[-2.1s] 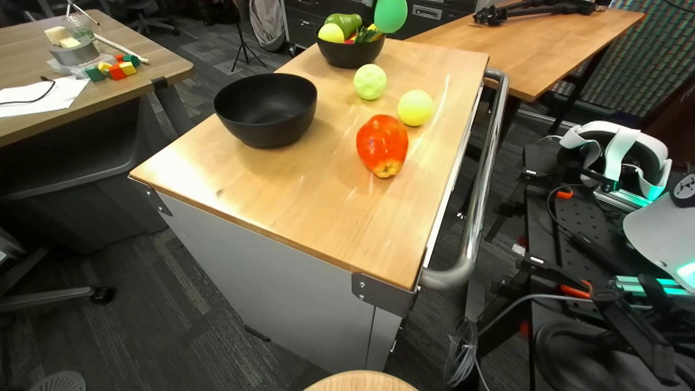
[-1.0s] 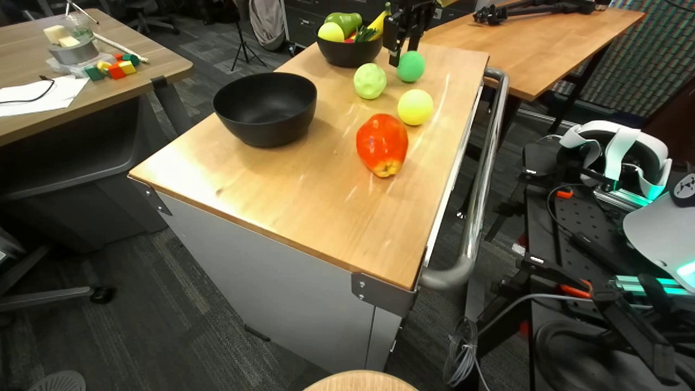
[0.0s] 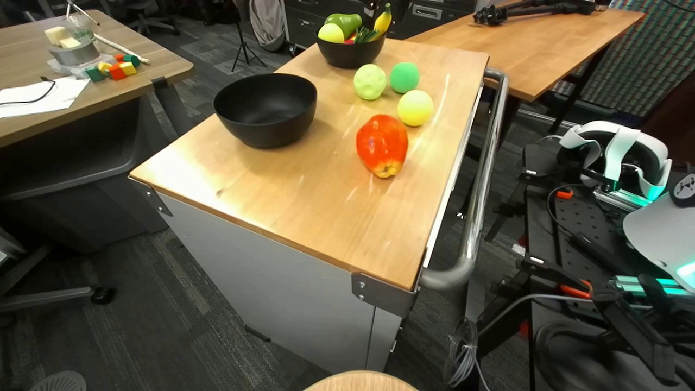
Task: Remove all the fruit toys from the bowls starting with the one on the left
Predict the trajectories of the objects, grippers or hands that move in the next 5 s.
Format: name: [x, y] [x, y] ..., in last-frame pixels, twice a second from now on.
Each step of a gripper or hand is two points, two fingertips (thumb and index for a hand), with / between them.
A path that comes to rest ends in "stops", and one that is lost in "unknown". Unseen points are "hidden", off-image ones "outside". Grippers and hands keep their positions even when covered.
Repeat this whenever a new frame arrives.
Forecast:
yellow toy banana: [377, 25] [377, 26] [377, 25] [377, 25] [376, 25] [376, 25] [376, 25] [373, 25] [368, 27] stops
yellow toy lemon: [331, 36] [331, 36] [331, 36] [331, 36] [331, 35] [330, 34] [330, 34] [331, 34] [334, 38] [340, 45] [341, 47]
dark green toy pear: [343, 26] [343, 26] [343, 26] [343, 26] [342, 24] [341, 22] [340, 21] [341, 22] [336, 27] [327, 36] [325, 38]
human hand: outside [684, 5]/[672, 11] [666, 16]/[655, 28] [676, 40]/[663, 53] [680, 35]/[667, 49] [685, 31]/[672, 44] [688, 26]/[675, 41] [686, 23]/[672, 37] [685, 22]/[672, 37] [687, 22]/[674, 38] [680, 12]/[668, 25]
gripper: [397, 21]/[370, 30] [385, 7]/[354, 10] outside [396, 2]/[363, 13] [394, 31]/[365, 41] [388, 33]/[371, 39] [389, 32]/[370, 38] [393, 33]/[372, 41] [386, 34]/[377, 37] [381, 32]/[379, 33] [391, 28]/[369, 35]

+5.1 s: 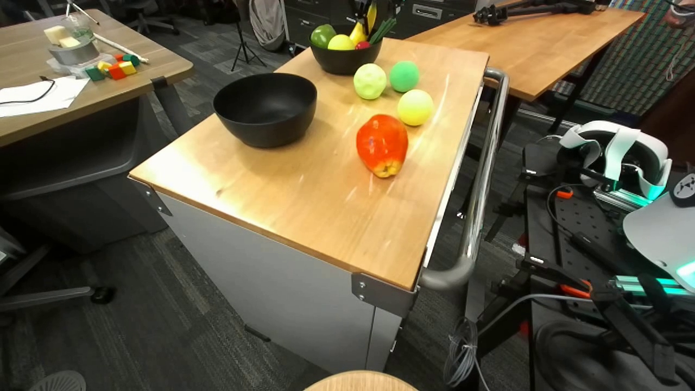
yellow toy banana: [363, 27] [364, 25] [364, 25] [362, 22] [353, 16] [346, 13] hidden [442, 18] [437, 33] [428, 44] [429, 47]
toy radish with green leaves: [369, 41] [369, 41] [369, 41] [370, 36] [363, 37] [356, 40] stops
human hand: [679, 11]/[667, 23] [674, 29]/[660, 42] [673, 36]/[659, 47] [681, 20]/[669, 32] outside outside outside outside outside outside outside
gripper: [392, 25]/[367, 34] outside/[352, 10] [380, 13]/[351, 22] [370, 18]/[356, 22] [363, 5]/[349, 9] outside outside outside [450, 17]/[437, 16] [430, 18]/[414, 18] outside

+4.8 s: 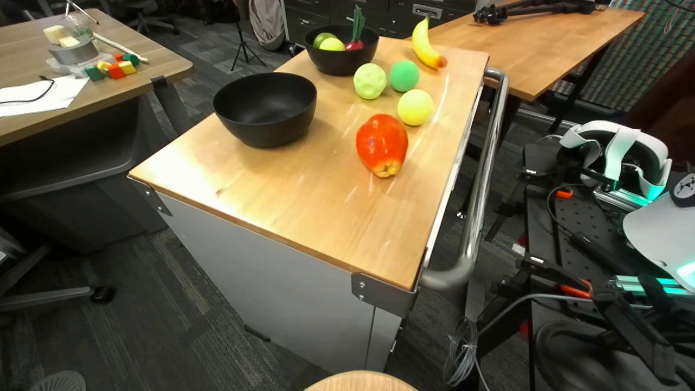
yellow toy banana: [426, 46] [433, 49] [441, 53] [447, 55] stops
toy radish with green leaves: [355, 41] [355, 41] [355, 41] [355, 41] [357, 39] [359, 38] [364, 23] hidden [395, 1] [405, 16] [412, 33]
human hand: outside outside outside [646, 25]/[632, 39] [649, 19]/[638, 32] [653, 13]/[643, 25] outside outside [683, 2]/[672, 10] [684, 3]/[673, 12] [677, 3]/[666, 10]
gripper: outside outside outside [372, 2]/outside [370, 21]/[347, 23] [360, 25]/[358, 25] [367, 4]/[366, 4] outside outside outside [419, 10]/[413, 9]

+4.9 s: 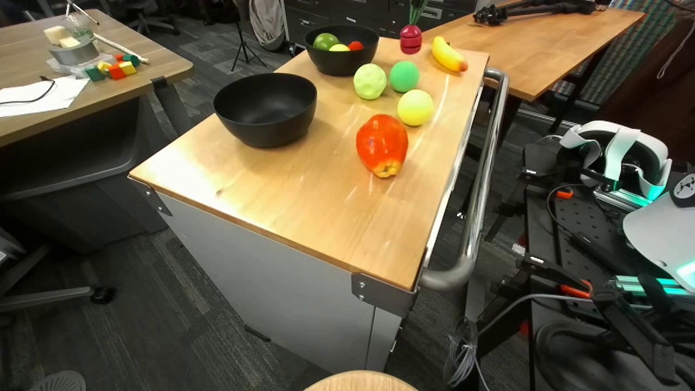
yellow toy lemon: [339, 54] [339, 54] [339, 54] [339, 54] [339, 54] [339, 54] [339, 54] [339, 54] [343, 54] [350, 52] [350, 37]
human hand: [684, 4]/[673, 13] [657, 1]/[644, 7] [627, 2]/[616, 11] [608, 8]/[597, 15] [594, 43]/[577, 56] [597, 46]/[579, 60] [599, 50]/[581, 65] [602, 61]/[584, 75] [605, 71]/[588, 83] [605, 69]/[587, 82] [604, 37]/[587, 47]
gripper: [417, 8]/[415, 8] outside outside outside [389, 0]/[362, 0] [377, 31]/[351, 34] [364, 37]/[340, 36] [361, 46]/[335, 44] [359, 54]/[335, 53] [359, 65]/[340, 65] [354, 62]/[338, 61]

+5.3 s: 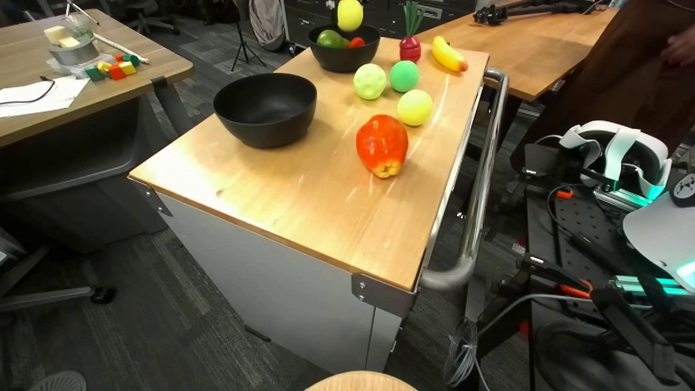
yellow toy lemon: [350, 14] [366, 20] [382, 26] [394, 35] [395, 48] [396, 61] stops
human hand: [606, 0]/[594, 5] outside outside outside outside [611, 1]/[596, 10] outside outside [622, 26]/[604, 42] [629, 31]/[608, 46] [634, 25]/[611, 40]
gripper: [355, 26]/[338, 25] outside [387, 8]/[374, 9] [393, 46]/[383, 51] [402, 53]/[390, 60] [397, 27]/[373, 33] outside outside [331, 24]/[314, 31] [335, 43]/[319, 52] [340, 48]/[325, 58]

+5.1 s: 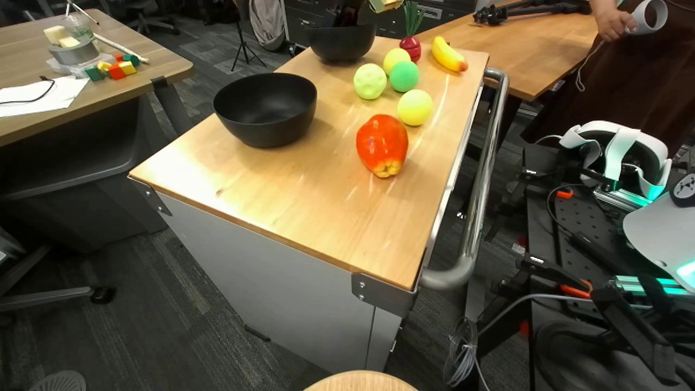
dark green toy pear: [332, 36] [333, 42] [329, 29] [337, 12] hidden [389, 4] [392, 14] [389, 25] [386, 36] stops
human hand: [634, 24]/[611, 39] [625, 2]/[611, 9] outside outside outside [640, 3]/[629, 11] outside outside outside [603, 3]/[591, 14] [604, 13]/[589, 26]
gripper: [340, 48]/[325, 58] [329, 50]/[316, 57] [321, 34]/[307, 39] [334, 8]/[317, 10] outside [390, 2]/outside [398, 27]/[374, 25] [396, 44]/[372, 43] [400, 10]/[368, 11] outside [348, 26]/[331, 25]

